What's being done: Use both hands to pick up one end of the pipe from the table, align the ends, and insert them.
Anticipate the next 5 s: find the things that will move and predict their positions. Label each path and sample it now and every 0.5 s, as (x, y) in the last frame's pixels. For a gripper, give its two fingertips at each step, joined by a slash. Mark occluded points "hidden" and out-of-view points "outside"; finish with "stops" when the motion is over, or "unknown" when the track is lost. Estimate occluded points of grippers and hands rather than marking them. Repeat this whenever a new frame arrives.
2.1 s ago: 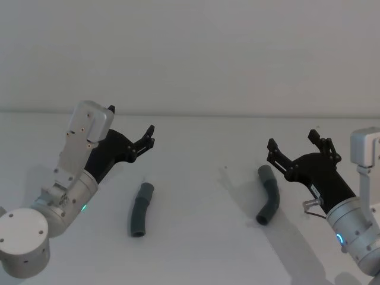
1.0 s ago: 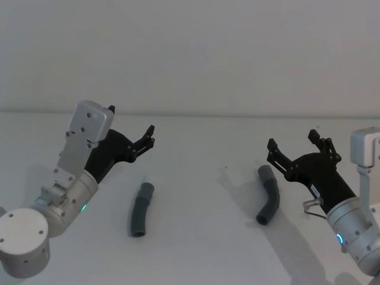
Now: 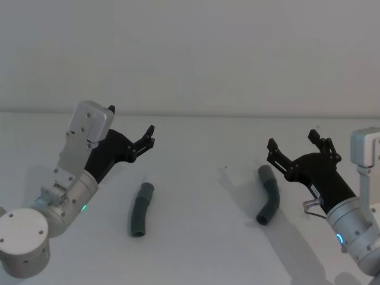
robot's left gripper: (114, 108)/(151, 129) (114, 108)/(151, 129) (119, 115)/(155, 136) (127, 138)/(161, 159) (123, 160)/(158, 181) (123, 173)/(159, 193) (125, 184)/(160, 202) (126, 189)/(162, 205) (127, 187)/(164, 203) (127, 192)/(163, 207) (127, 193)/(163, 207)

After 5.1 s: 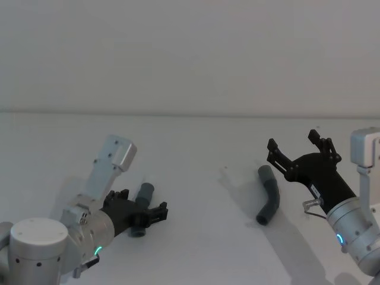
robot's left gripper: (128, 193)/(163, 207) (130, 192)/(163, 205) (138, 195)/(155, 202) stops
robot's right gripper: (271, 140)/(311, 130) (271, 140)/(311, 130) (271, 140)/(311, 130) (271, 140)/(311, 130) (266, 149)/(306, 137) (255, 171)/(293, 158) (250, 176)/(288, 170) (252, 178)/(290, 175) (256, 181)/(293, 178) (257, 187)/(294, 184) (258, 187)/(295, 184)

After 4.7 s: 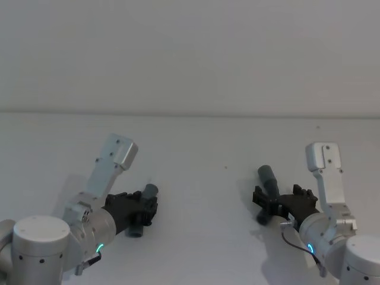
gray hose with white connector: (142, 207) (142, 207) (142, 207) (142, 207) (142, 207) (142, 207) (142, 207) (141, 204) (141, 202) (145, 200) (148, 199)
gray hose with open socket: (270, 195) (270, 195) (274, 194) (276, 194) (276, 194) (277, 190) (283, 176) (288, 169) (288, 176) (285, 189) (283, 201)
robot's left gripper: (140, 196)/(153, 201) (140, 196)/(153, 201) (140, 196)/(153, 201) (140, 196)/(153, 201) (140, 196)/(153, 201) (140, 196)/(153, 201) (140, 196)/(153, 201) (139, 194)/(151, 200) (138, 185)/(150, 192) (144, 181)/(154, 190) (151, 186)/(159, 198)
robot's right gripper: (258, 188)/(295, 184) (261, 187)/(292, 184) (270, 186)/(283, 185) (274, 186)/(280, 186) (274, 186)/(280, 186) (274, 184)/(280, 183) (281, 165)/(286, 164) (286, 159)/(291, 156) (285, 173)/(289, 169) (282, 192)/(286, 187) (279, 198)/(282, 193)

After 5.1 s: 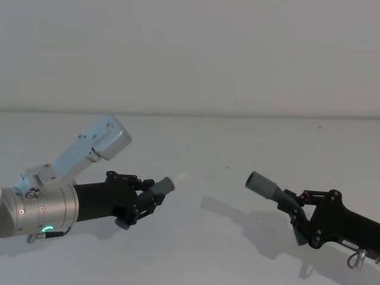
gray hose with white connector: (148, 198) (148, 203) (148, 207) (149, 212) (152, 217) (154, 221) (157, 226) (160, 231) (162, 233) stops
gray hose with open socket: (282, 203) (279, 212) (277, 221) (276, 228) (277, 231) (279, 234) (278, 237) (275, 240) (272, 243) (271, 243) (268, 244)
robot's left gripper: (151, 187)/(159, 199) (152, 190)/(158, 204) (152, 195)/(157, 209) (158, 205)/(162, 220) (163, 210)/(165, 225) (164, 212)/(166, 226) (166, 217)/(168, 232) (170, 221)/(171, 237) (171, 224)/(171, 239) stops
robot's right gripper: (278, 199)/(281, 194) (272, 212)/(274, 206) (271, 222)/(272, 215) (273, 226)/(275, 219) (276, 231)/(277, 224) (277, 232)/(278, 225) (275, 234)/(276, 227) (271, 240)/(272, 233) (268, 243)/(269, 236) (267, 243)/(268, 236) (264, 244)/(265, 237)

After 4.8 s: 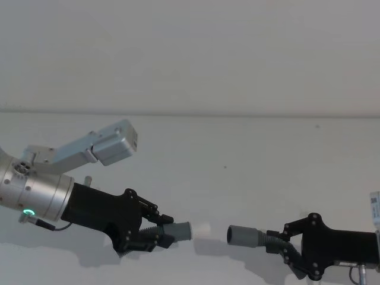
gray hose with white connector: (162, 235) (164, 234) (165, 234) (168, 233) (170, 234) (168, 234) (168, 232) (169, 236) (166, 239) (165, 237) (163, 236)
gray hose with open socket: (270, 243) (265, 244) (261, 239) (260, 241) (260, 241) (261, 240) (259, 243) (258, 245) stops
robot's left gripper: (171, 226)/(171, 241) (173, 224)/(173, 240) (175, 225)/(175, 241) (177, 223)/(177, 239) (180, 225)/(180, 240) (177, 225)/(177, 241) (178, 223)/(177, 239) (178, 228)/(177, 243) (175, 230)/(175, 245) (173, 227)/(173, 242) (172, 227)/(172, 242)
robot's right gripper: (266, 243)/(267, 236) (261, 245)/(261, 237) (257, 239)/(258, 231) (255, 241)/(256, 234) (256, 241)/(256, 234) (257, 239)/(257, 232) (255, 243)/(255, 236) (254, 245)/(254, 237) stops

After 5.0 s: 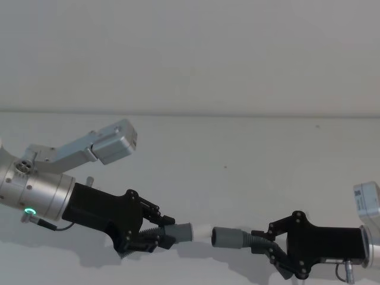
gray hose with open socket: (255, 243) (254, 242) (252, 242) (252, 240) (251, 239) stops
robot's right gripper: (251, 244)/(251, 236) (249, 242)/(250, 234) (248, 241)/(248, 233) (247, 239)/(247, 231) (246, 238)/(246, 231) (245, 240)/(245, 232) (244, 241)/(244, 233) (243, 240)/(243, 232) stops

